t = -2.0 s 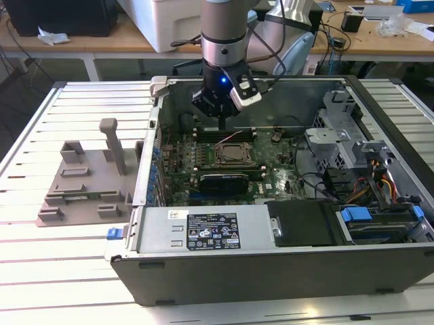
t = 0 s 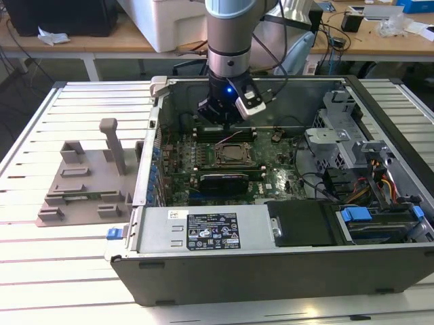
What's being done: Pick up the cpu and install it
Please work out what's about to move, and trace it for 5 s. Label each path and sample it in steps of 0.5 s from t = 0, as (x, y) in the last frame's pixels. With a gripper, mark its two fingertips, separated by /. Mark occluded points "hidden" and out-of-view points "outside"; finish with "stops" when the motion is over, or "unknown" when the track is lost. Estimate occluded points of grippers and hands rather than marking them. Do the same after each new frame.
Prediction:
gripper: (225, 133)/(225, 133) (228, 134)/(228, 135) (231, 136)/(230, 136) (234, 137)/(234, 137) (236, 138)/(236, 138) stops

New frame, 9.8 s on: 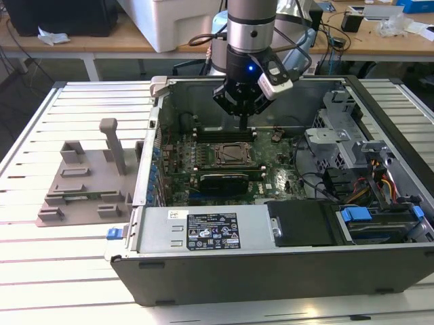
gripper: (242, 128)/(242, 128) (242, 128)/(242, 128) (242, 128)/(242, 128) (243, 131)/(243, 131) (243, 133)/(243, 133) (244, 136)/(243, 136) (244, 137)/(244, 137) (244, 139)/(244, 139) (244, 140)/(244, 141) stops

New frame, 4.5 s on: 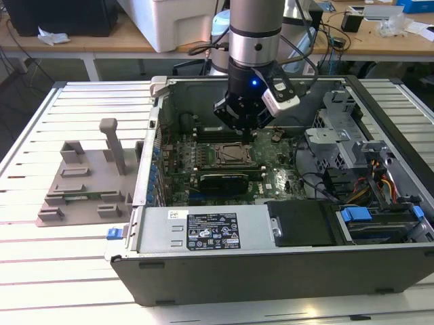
gripper: (245, 142)/(244, 142) (245, 143)/(245, 143) (245, 146)/(245, 146) (243, 139)/(242, 139) (242, 135)/(242, 135) (242, 136)/(242, 136) (242, 137)/(241, 137) (241, 140)/(241, 140) (238, 147)/(237, 147) (233, 153)/(232, 153) (225, 158)/(224, 158)

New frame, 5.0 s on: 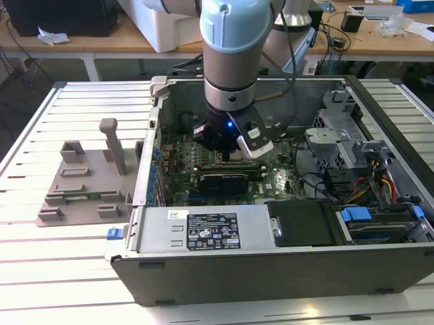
gripper: (225, 158)/(224, 158) (220, 162)/(219, 162) (216, 167)/(216, 167) (214, 165)/(214, 165) (212, 165)/(211, 165) (212, 165)/(211, 165) (212, 164)/(212, 164) (216, 159)/(216, 159) (223, 159)/(222, 159) (230, 157)/(229, 157) (233, 154)/(233, 154)

